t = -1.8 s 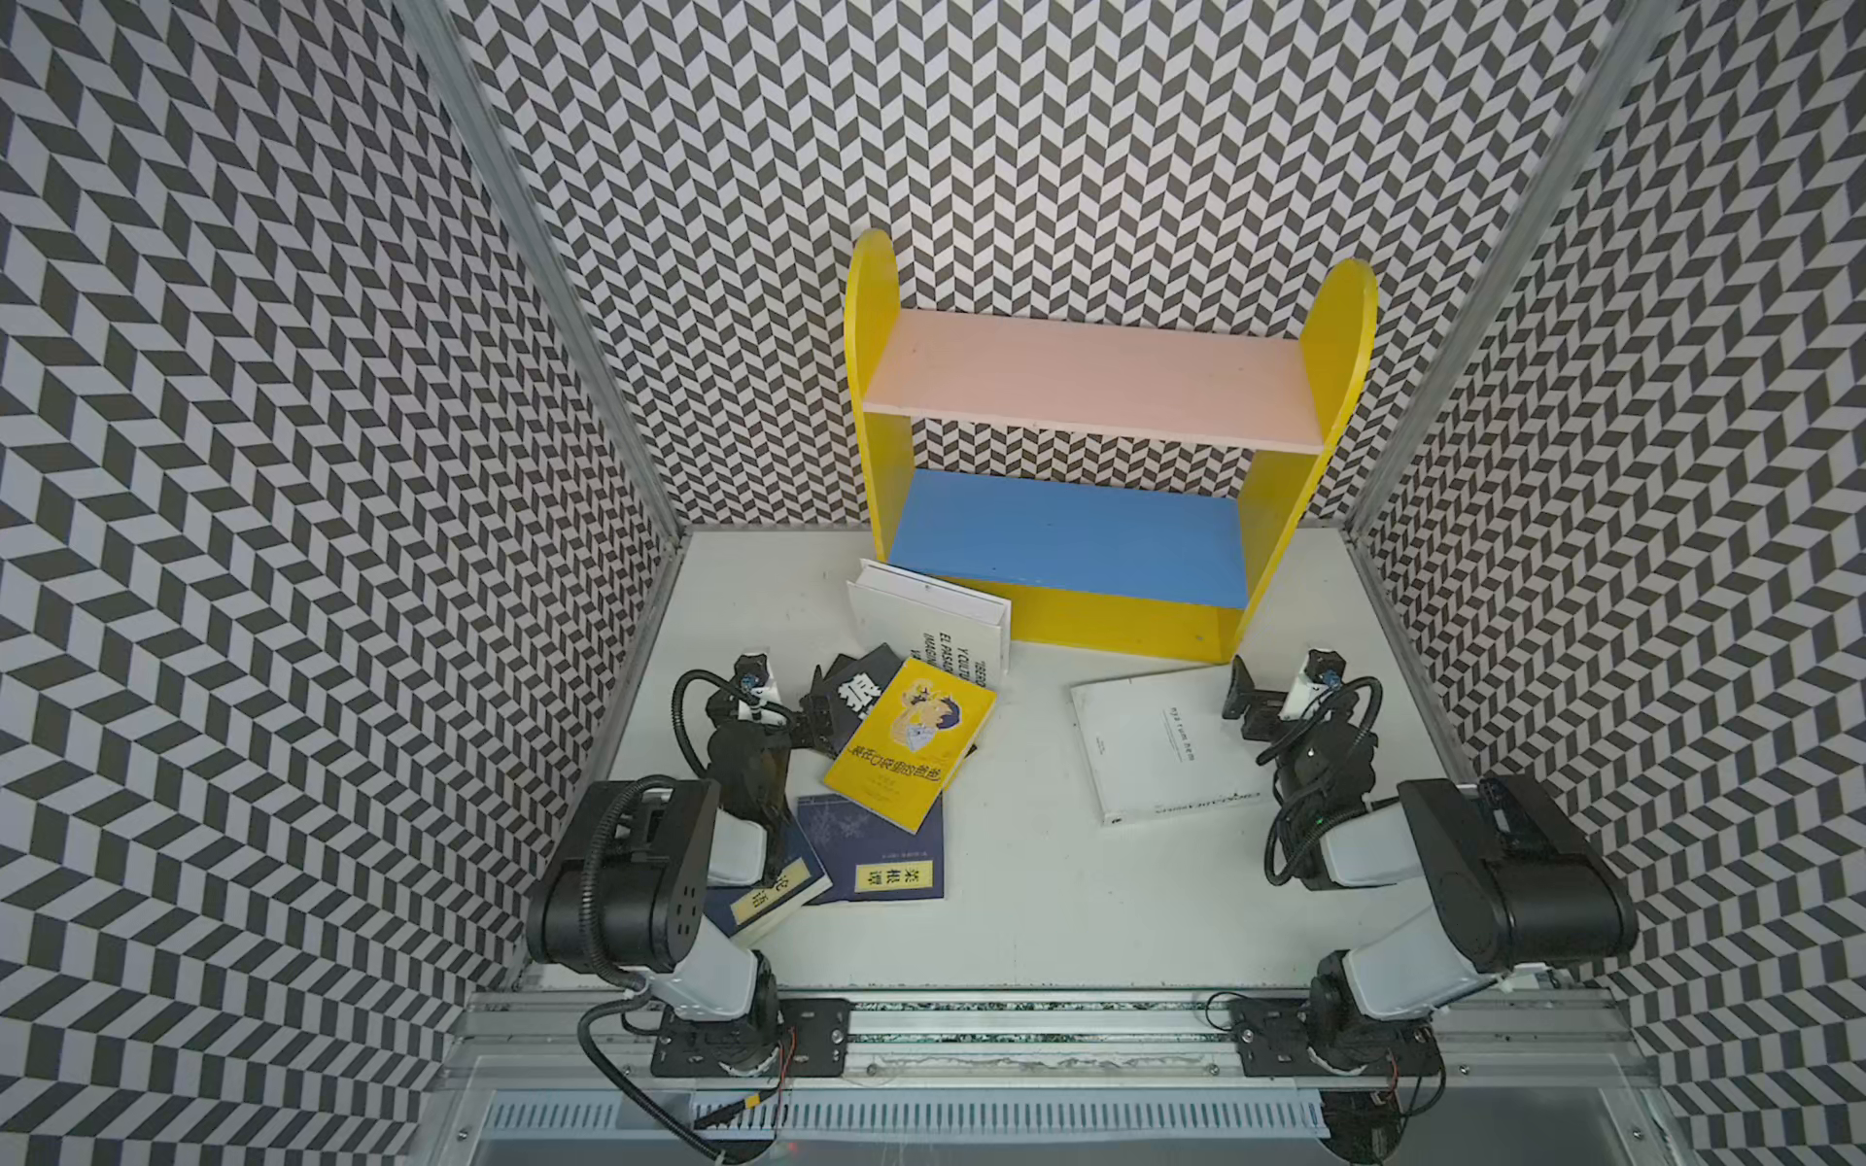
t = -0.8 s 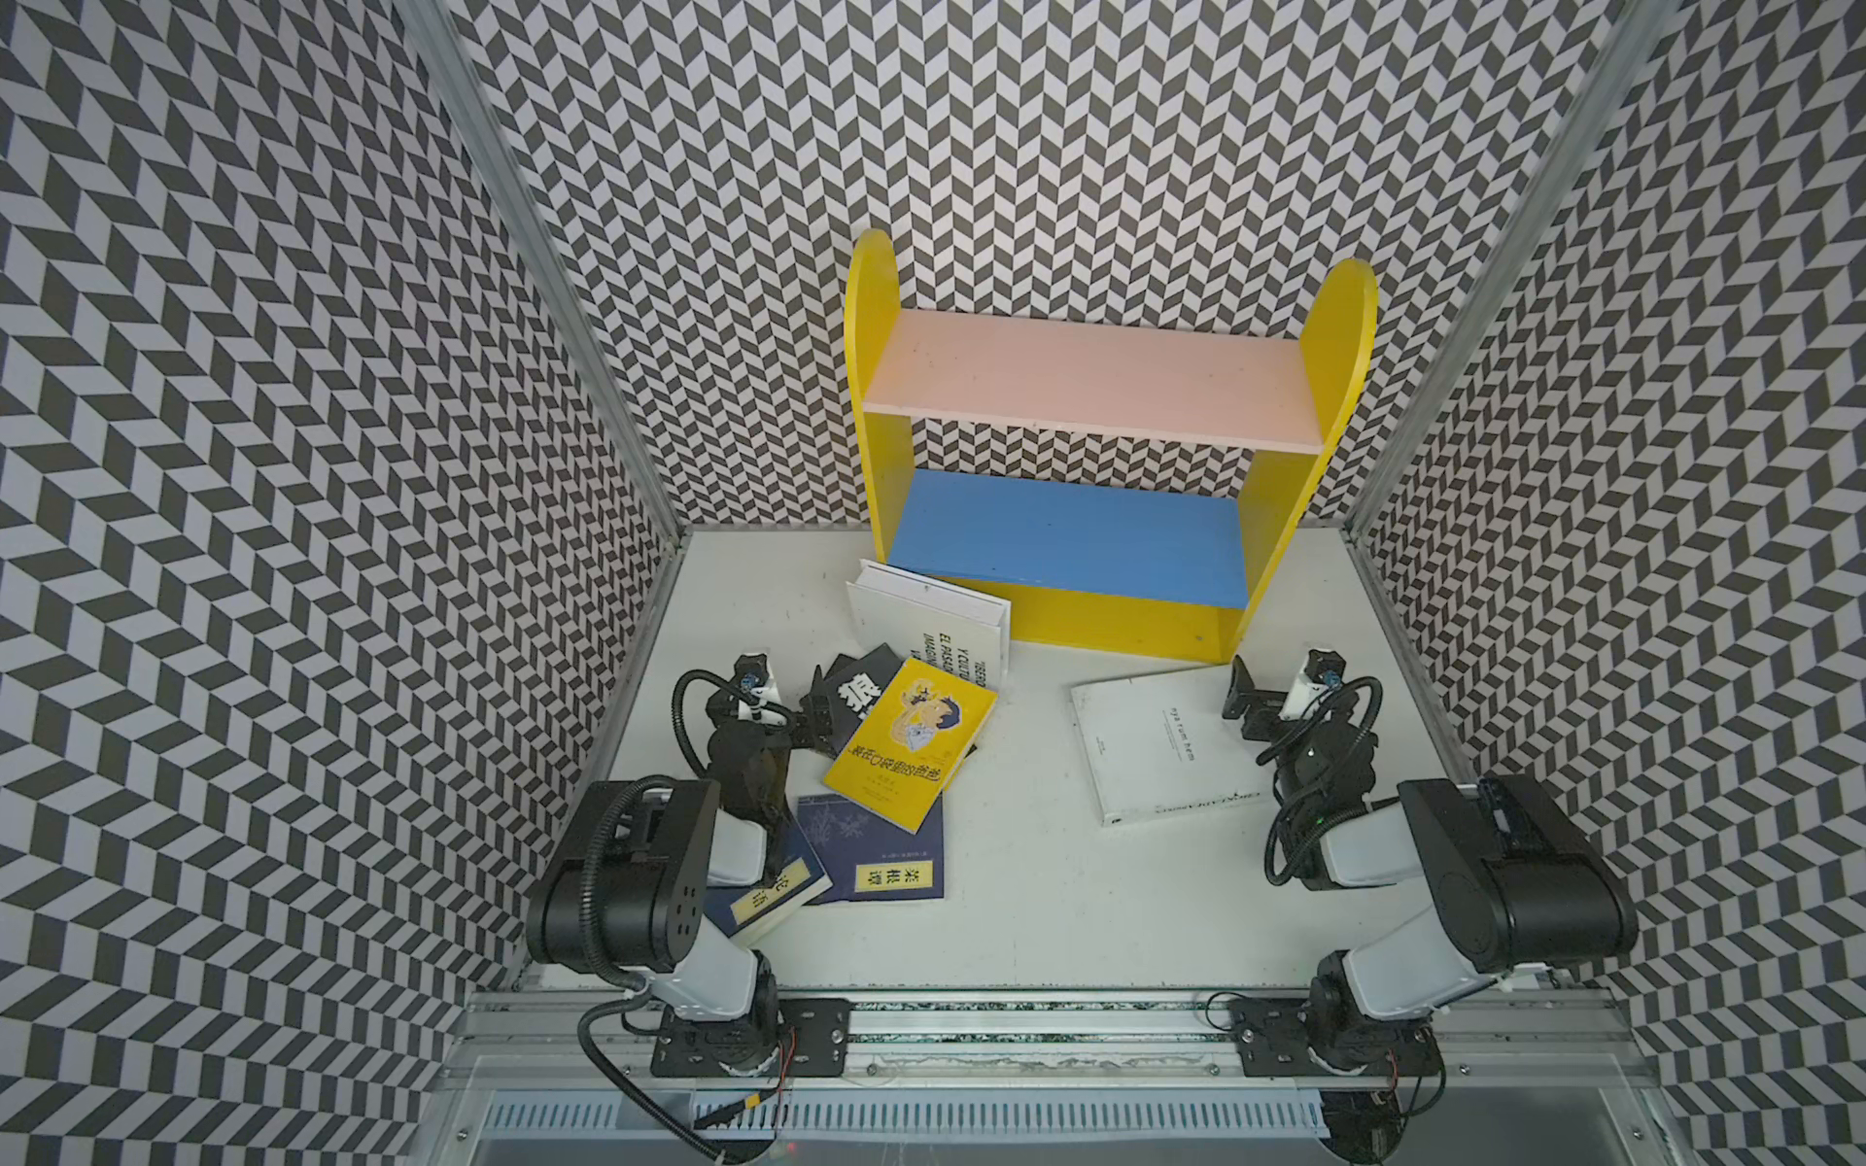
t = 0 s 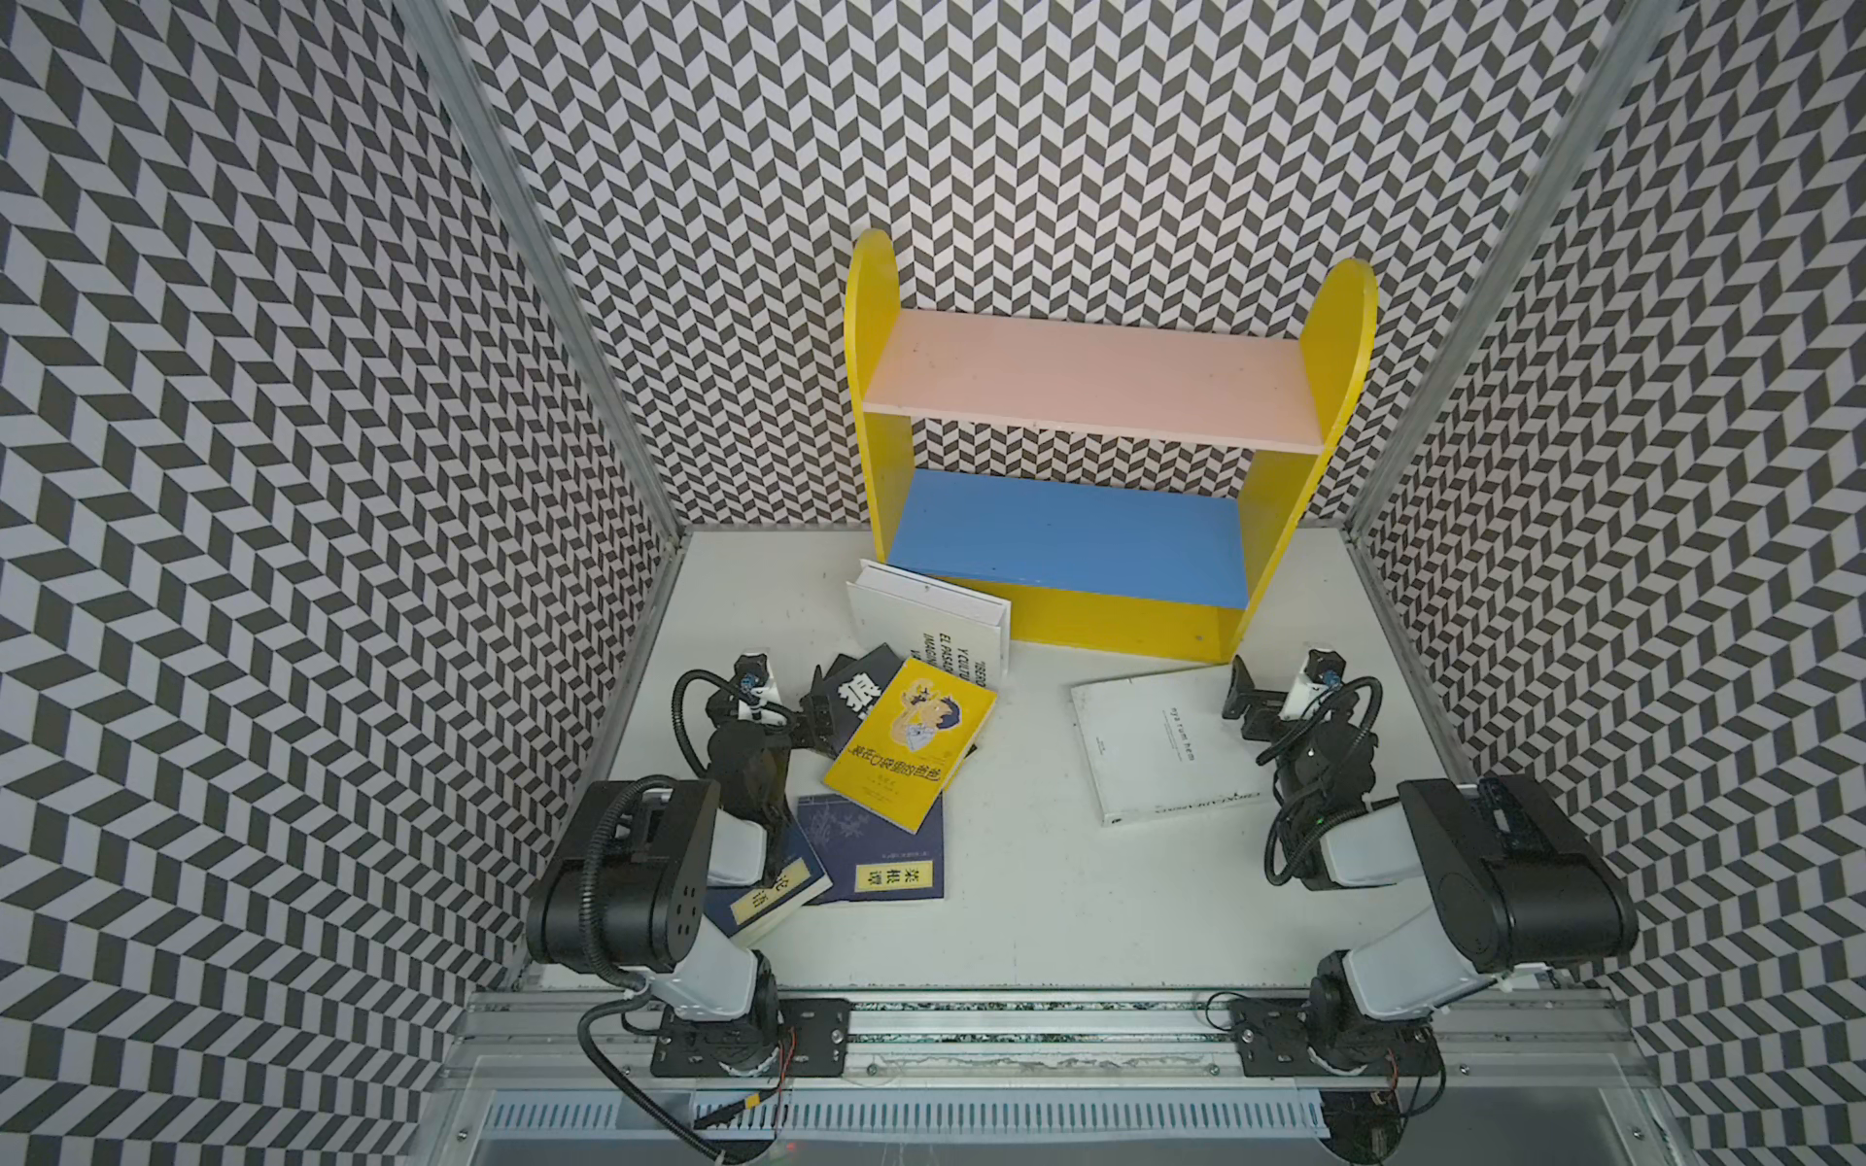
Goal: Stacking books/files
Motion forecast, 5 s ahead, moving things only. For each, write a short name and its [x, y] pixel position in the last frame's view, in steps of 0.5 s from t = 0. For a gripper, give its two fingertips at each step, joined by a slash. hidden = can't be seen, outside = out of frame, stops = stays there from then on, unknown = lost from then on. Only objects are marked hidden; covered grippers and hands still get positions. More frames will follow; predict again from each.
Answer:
white book with small title: [1169, 740] [1169, 740] [1169, 740] [1169, 740] [1169, 740] [1167, 739] [1162, 735] [1163, 725] [1145, 711] [1089, 709] [1038, 723]
robot's left gripper: [748, 673]/[819, 670] [777, 615]/[845, 605] [925, 672]/[971, 668] [992, 702]/[1037, 708] [1063, 754]/[1107, 761] [1084, 775]/[1118, 777] [1081, 770]/[1097, 770] [1087, 758]/[1087, 758] [1105, 693]/[1105, 693] [1044, 698]/[1044, 698] [927, 739]/[954, 735]
robot's right gripper: [1236, 660]/[1313, 666] [1209, 591]/[1284, 598] [1077, 694]/[1115, 687] [1169, 645]/[1221, 671] [1237, 690]/[1292, 728] [1223, 724]/[1262, 751] [1220, 721]/[1253, 743] [1219, 718]/[1255, 743] [1183, 709]/[1216, 733] [1091, 701]/[1117, 711] [1067, 717]/[1092, 728]

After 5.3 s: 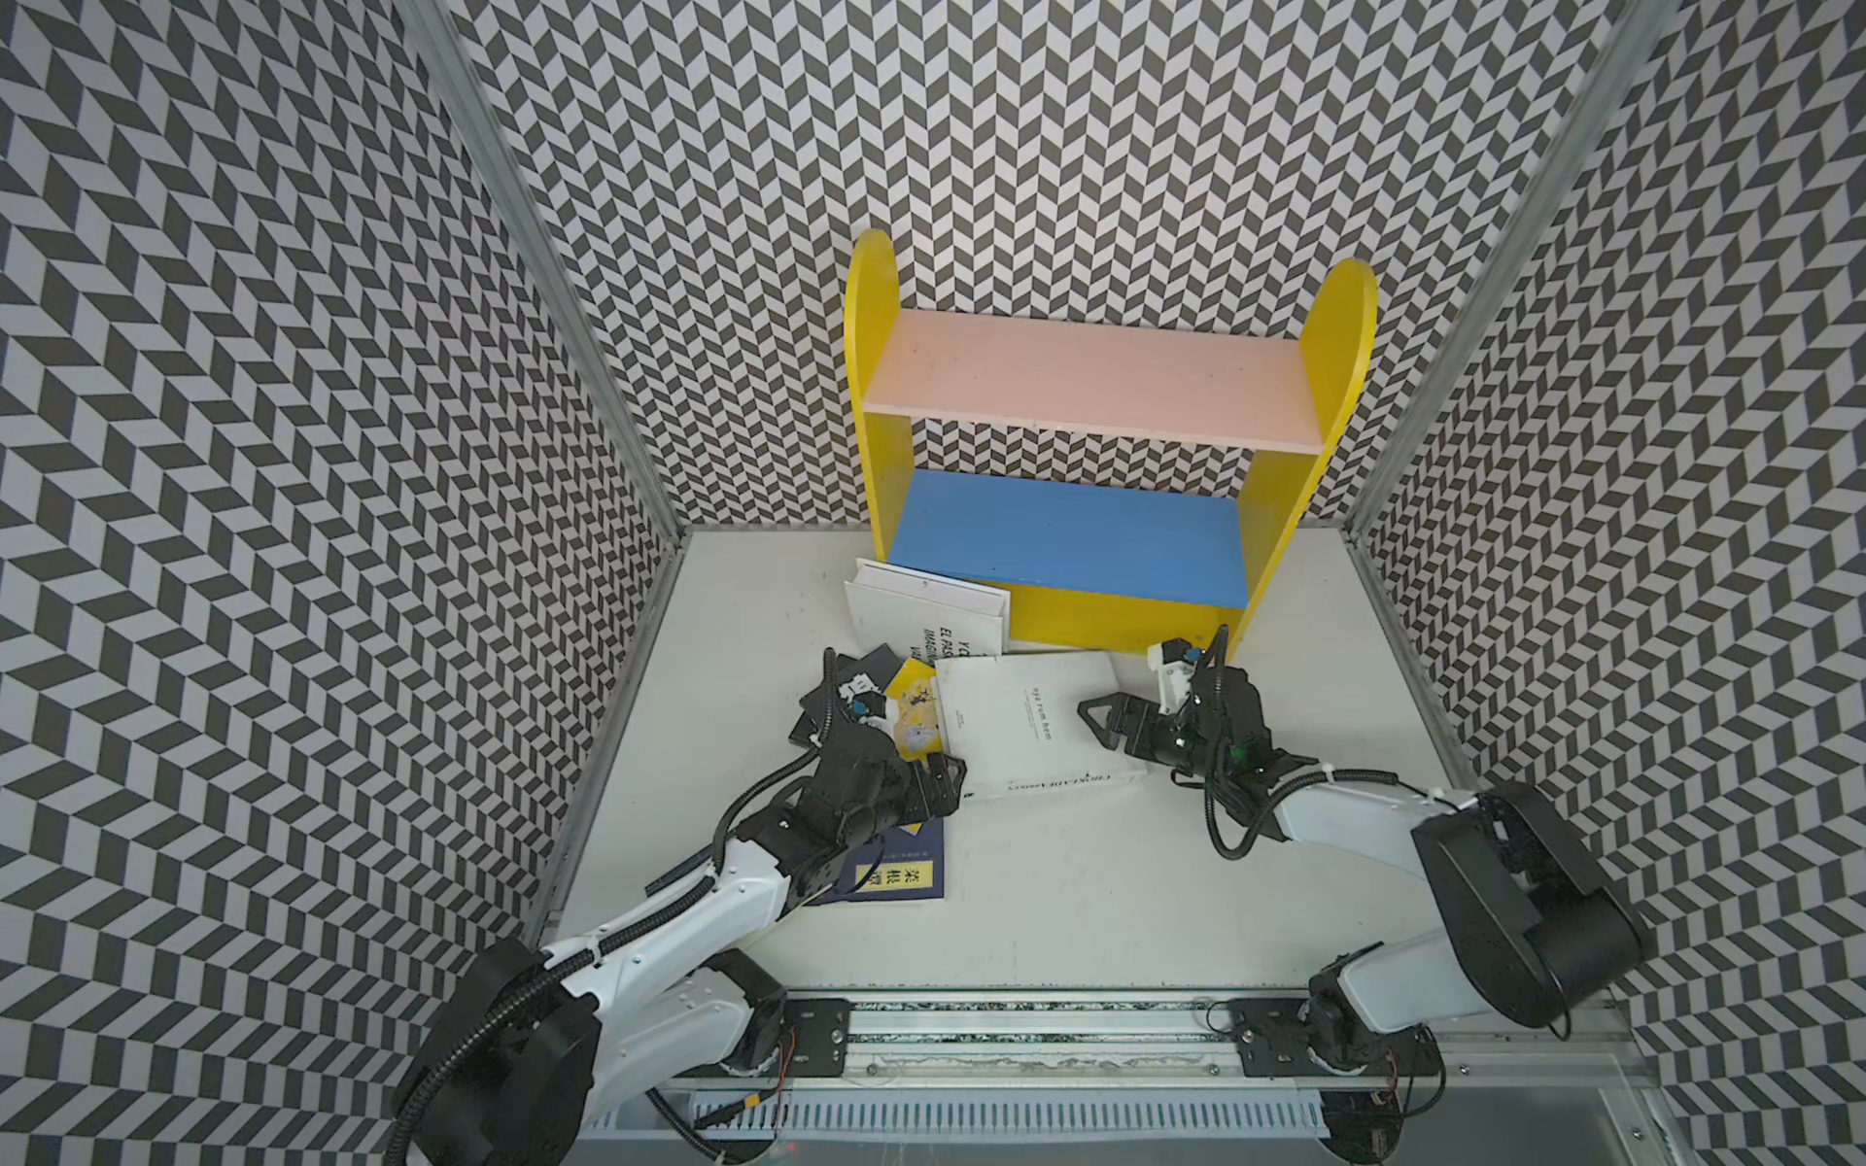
white book with small title: [1038, 723] [1038, 723] [1025, 722] [1019, 715] [1025, 690] [1018, 615] [1044, 598] [1048, 591] [1041, 572] [1026, 544] [1012, 516]
robot's left gripper: [906, 777]/[963, 767] [919, 765]/[977, 753] [941, 761]/[993, 752] [956, 757]/[987, 749] [968, 735]/[980, 733] [958, 659]/[965, 658] [971, 631]/[974, 630] [969, 620]/[972, 618] [949, 602]/[965, 594] [886, 586]/[928, 567] [872, 598]/[916, 576]
robot's right gripper: [1078, 709]/[1117, 720] [1091, 726]/[1135, 737] [1068, 737]/[1098, 743] [1065, 736]/[1092, 742] [1072, 722]/[1102, 729] [1127, 643]/[1154, 648] [1124, 654]/[1133, 654] [1115, 664]/[1112, 663] [1107, 661]/[1102, 669] [1101, 589]/[1100, 597] [1070, 554]/[1076, 563]

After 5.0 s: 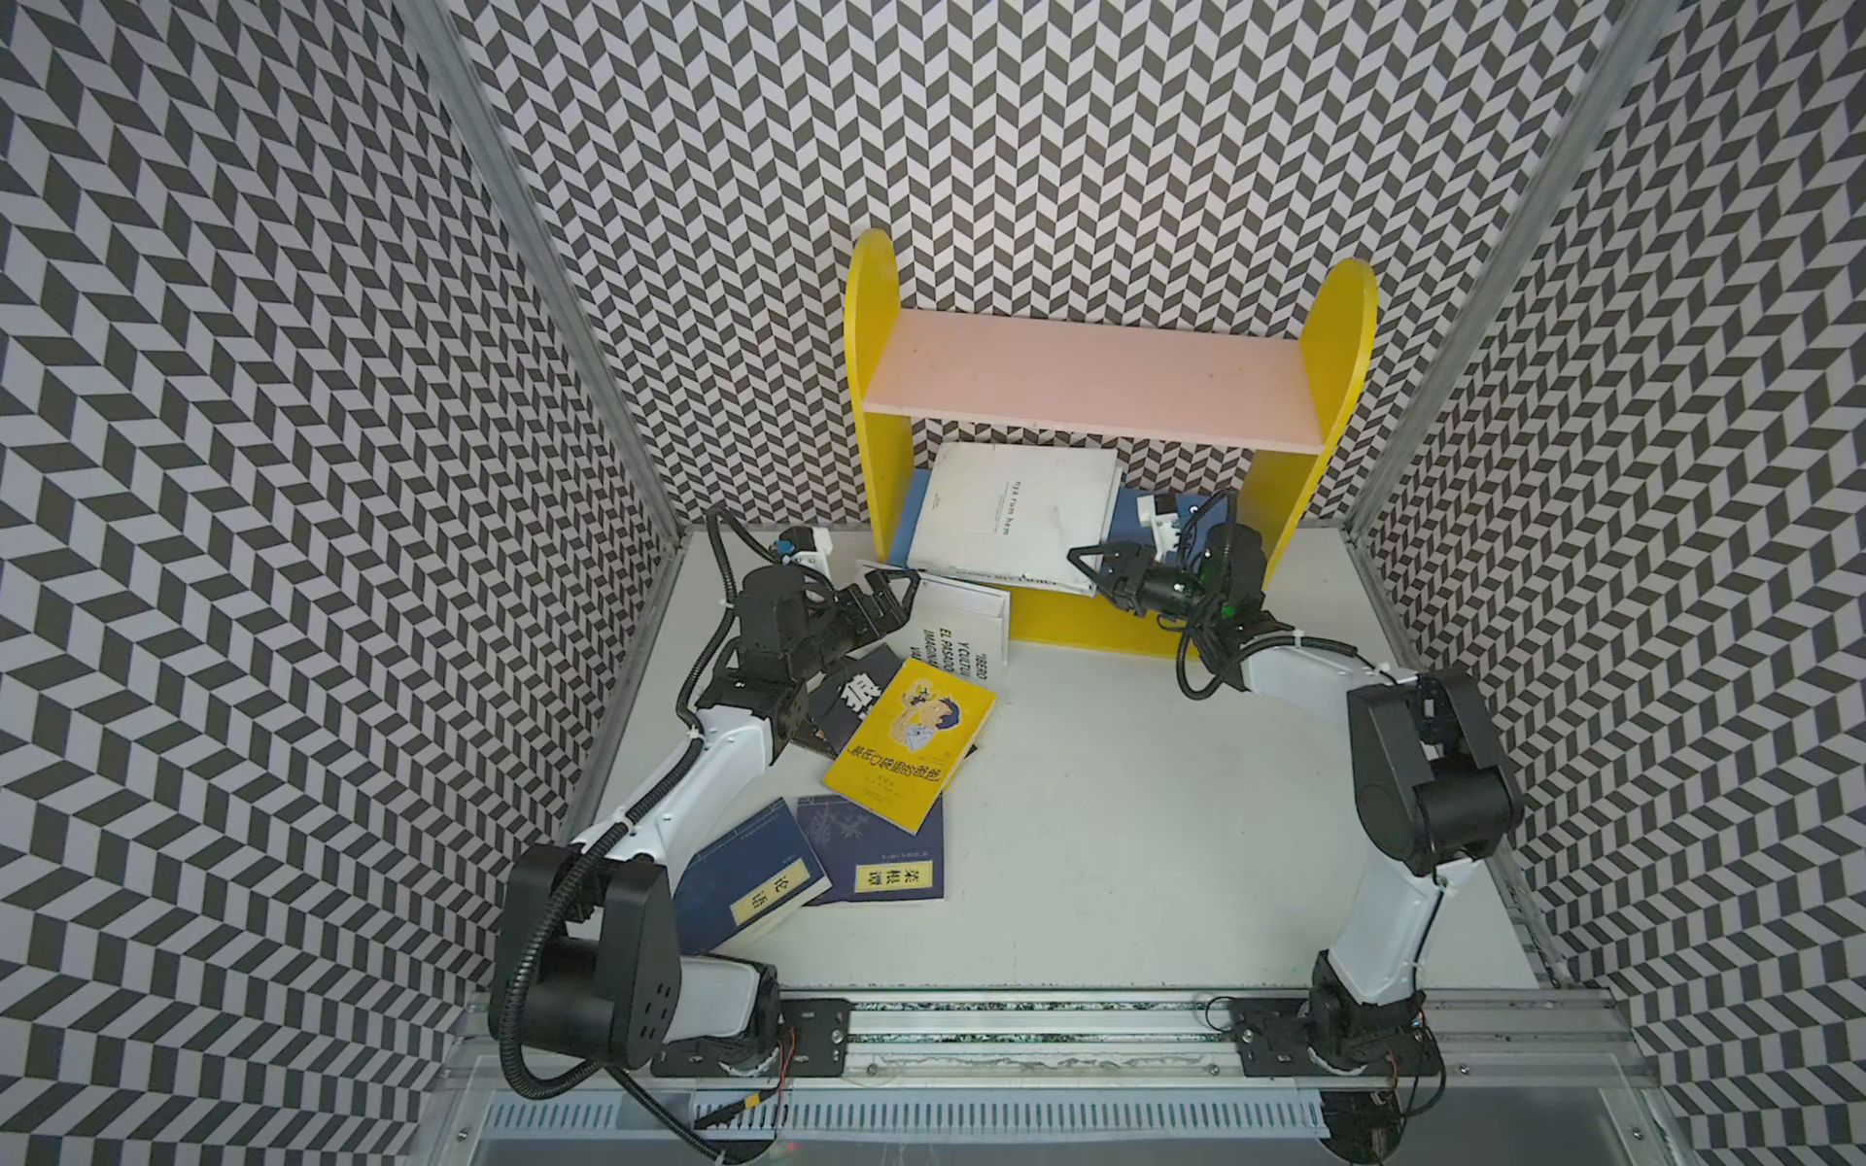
robot's left gripper: [872, 598]/[916, 576] [863, 604]/[910, 582] [863, 610]/[910, 587] [865, 608]/[911, 586] [860, 613]/[906, 591] [847, 617]/[896, 592] [829, 621]/[876, 593] [834, 619]/[880, 591] [809, 615]/[852, 584] [827, 591]/[867, 568] [845, 583]/[878, 563]
robot's right gripper: [1070, 554]/[1076, 563] [1050, 553]/[1060, 565] [1059, 539]/[1086, 556] [1066, 540]/[1093, 551] [1049, 537]/[1071, 546] [1059, 538]/[1093, 547] [1050, 618]/[1101, 596] [1024, 662]/[1069, 635] [986, 643]/[1029, 610] [969, 628]/[1012, 598] [948, 651]/[974, 628]

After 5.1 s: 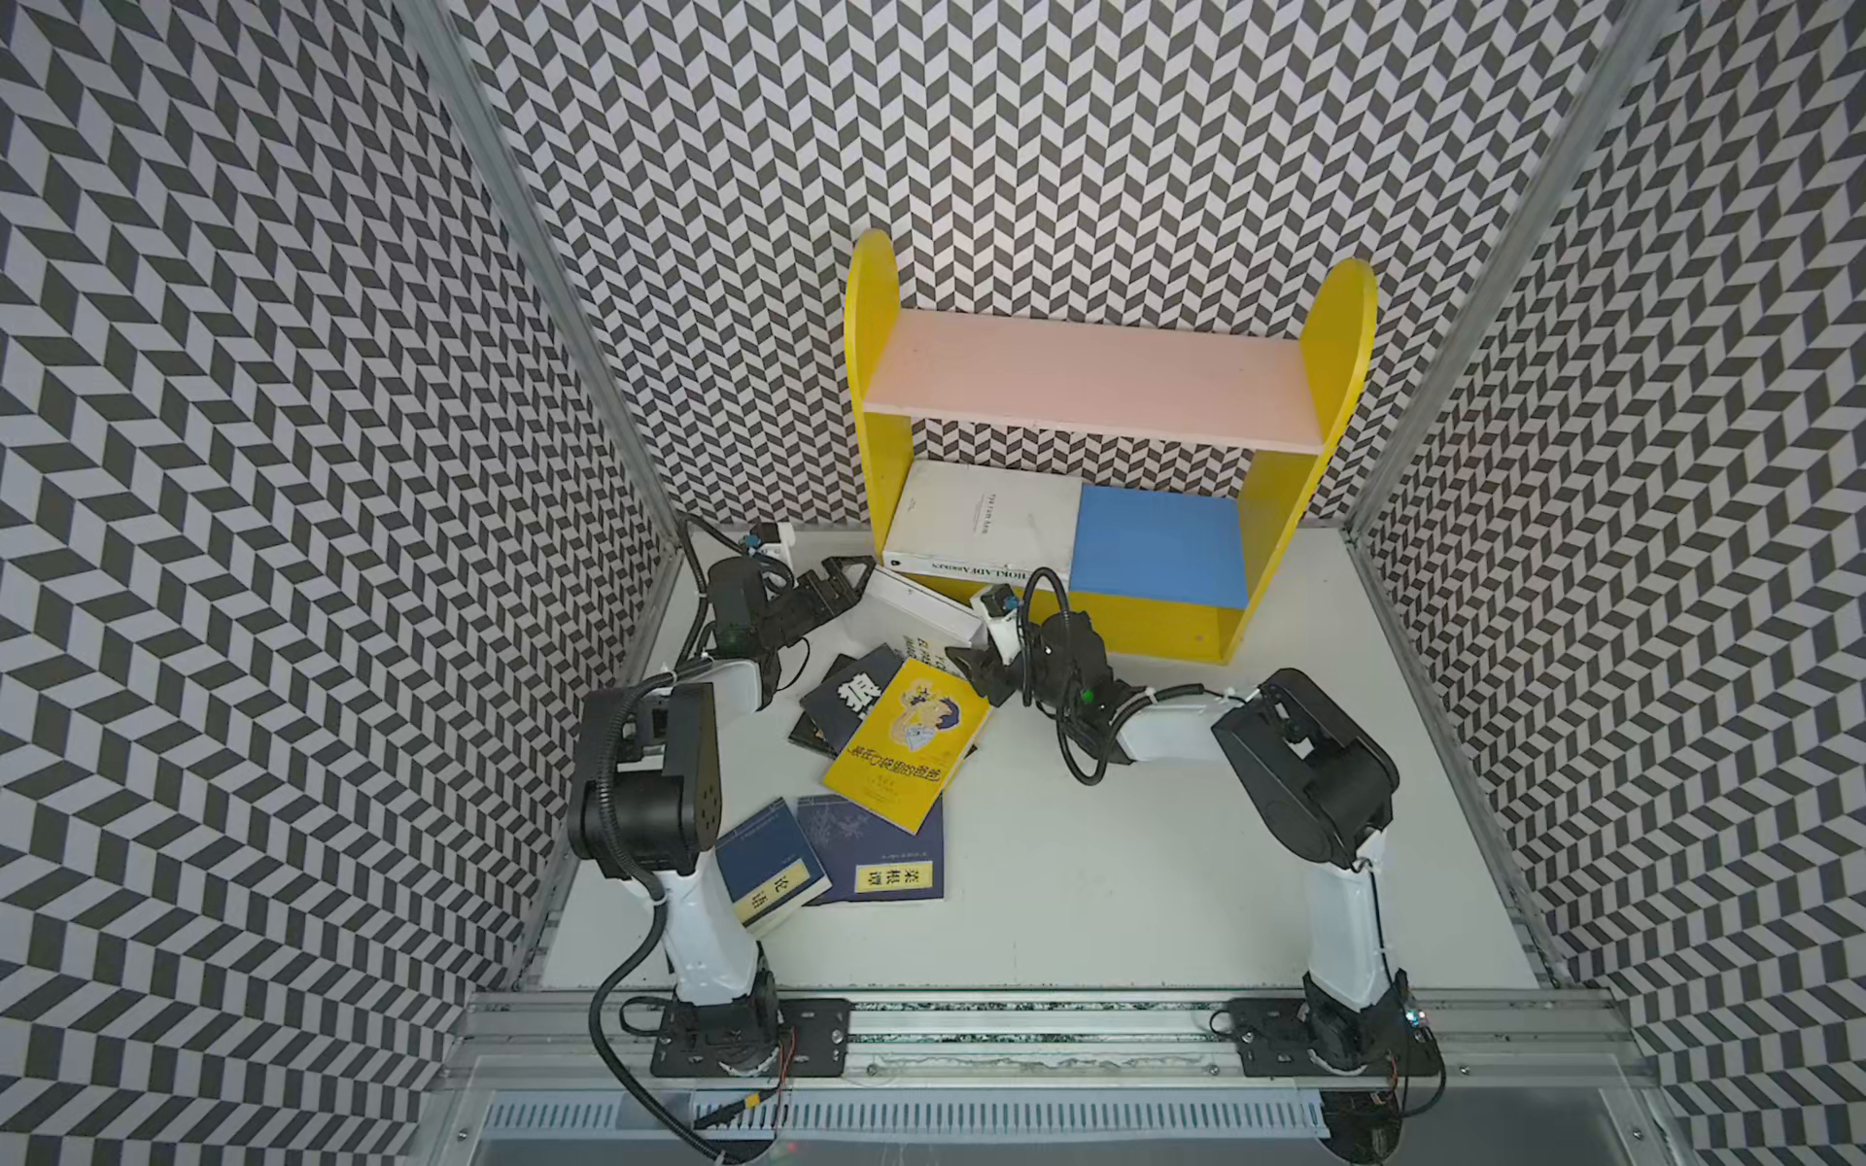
white book with bold black text: [913, 641] [906, 618] [899, 580] [911, 555] [924, 532] [938, 509] [947, 498] [946, 477] [939, 511] [937, 598] [941, 632]
robot's left gripper: [844, 582]/[876, 561] [843, 584]/[873, 563] [829, 567]/[860, 546] [840, 589]/[874, 576] [878, 562]/[903, 569] [893, 529]/[902, 541] [912, 517]/[920, 523] [909, 501]/[930, 509] [920, 542]/[954, 552] [935, 613]/[960, 629] [960, 644]/[977, 661]
robot's right gripper: [948, 650]/[972, 628] [945, 636]/[965, 619] [945, 590]/[967, 575] [952, 547]/[970, 532] [1024, 513]/[1027, 509] [1028, 513]/[1024, 513] [1037, 503]/[1033, 505] [1040, 512]/[1036, 522] [1072, 505]/[1073, 517] [1056, 526]/[1059, 538] [1036, 568]/[1049, 586]

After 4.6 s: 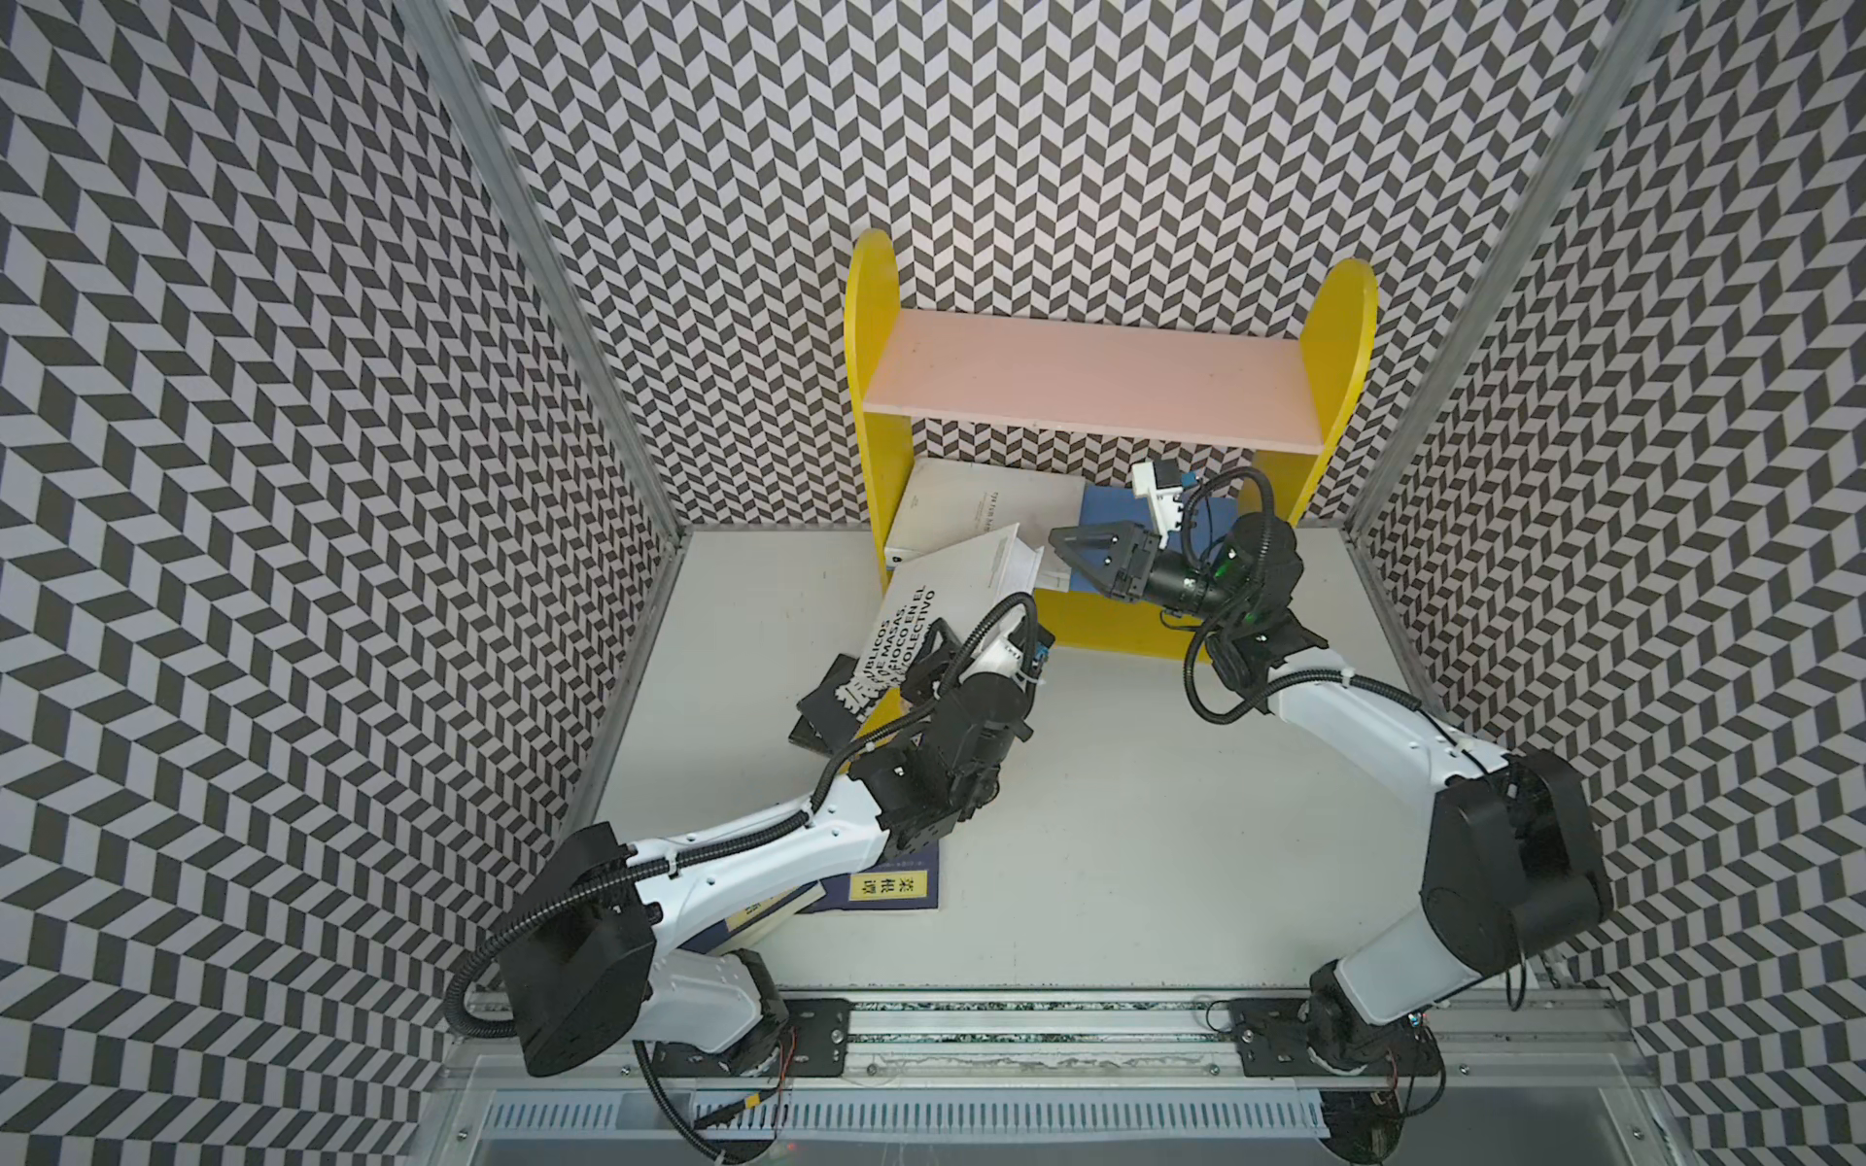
white book with bold black text: [936, 621] [943, 635] [951, 650] [953, 659] [968, 630] [975, 598] [985, 571] [973, 566] [973, 556] [995, 533] [993, 513]
robot's left gripper: [941, 623]/[963, 640] [962, 643]/[978, 661] [966, 658]/[978, 676] [978, 666]/[998, 697] [960, 657]/[1018, 702] [782, 590]/[852, 585] [898, 642]/[917, 623] [936, 617]/[952, 599] [946, 591]/[956, 577] [974, 553]/[979, 544] [960, 527]/[964, 517]
robot's right gripper: [1049, 535]/[1055, 549] [1032, 574]/[1046, 592] [1022, 597]/[1031, 611] [1027, 596]/[1035, 611] [1041, 579]/[1048, 592] [1049, 557]/[1052, 569] [1071, 530]/[1069, 543] [1064, 527]/[1060, 541] [1059, 525]/[1056, 541] [1071, 508]/[1068, 535] [1075, 515]/[1073, 543]

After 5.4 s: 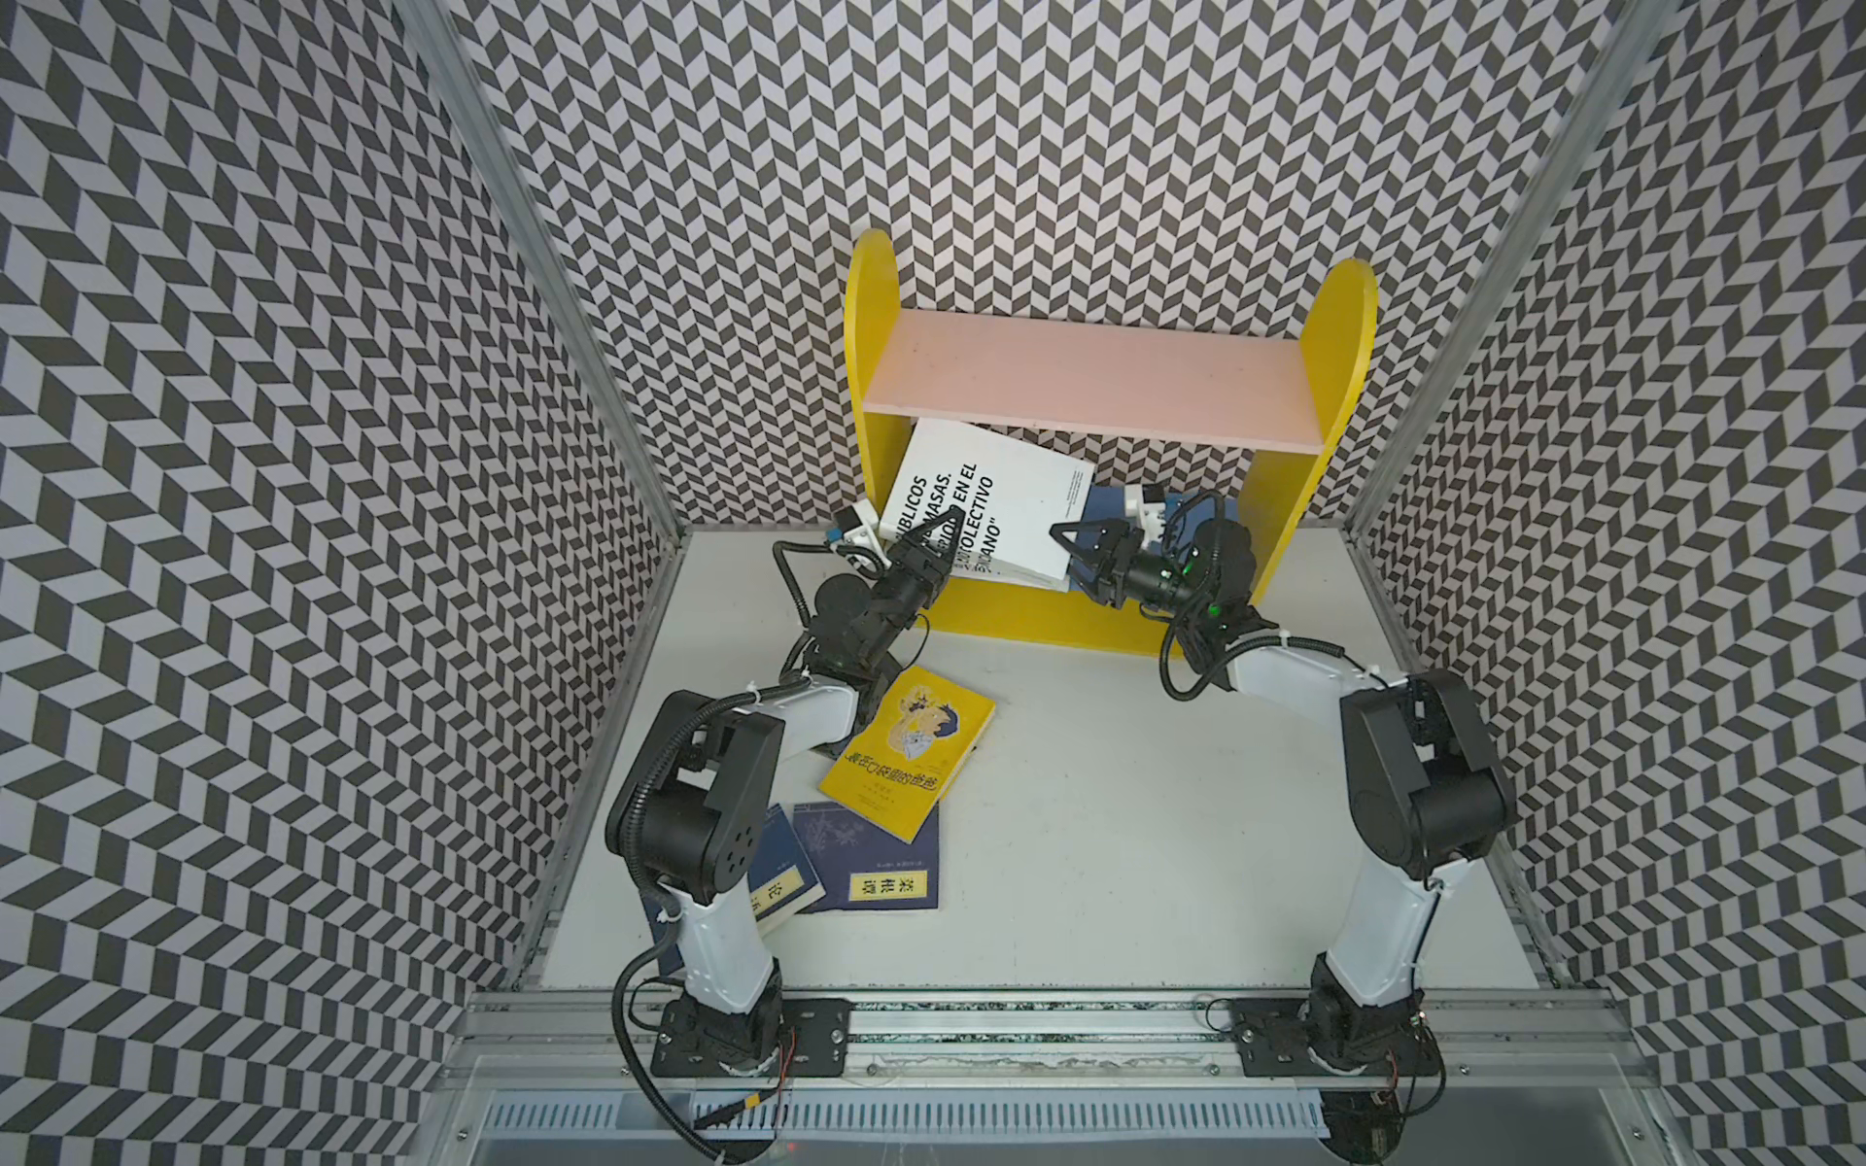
robot's left gripper: [960, 524]/[962, 513] [956, 515]/[960, 500] [917, 539]/[938, 501] [771, 568]/[795, 526] [761, 575]/[787, 531] [765, 580]/[790, 536] [768, 588]/[792, 545] [764, 591]/[787, 547] [764, 596]/[787, 552] [766, 616]/[794, 573] [791, 712]/[831, 668]
robot's right gripper: [1050, 531]/[1053, 555] [1042, 520]/[1046, 534] [1033, 509]/[1039, 522] [1032, 511]/[1040, 526] [1030, 509]/[1039, 524] [1029, 504]/[1042, 525] [1032, 504]/[1050, 526] [1028, 513]/[1045, 530] [1031, 505]/[1056, 524] [1041, 535]/[1081, 546] [1027, 634]/[1069, 637]

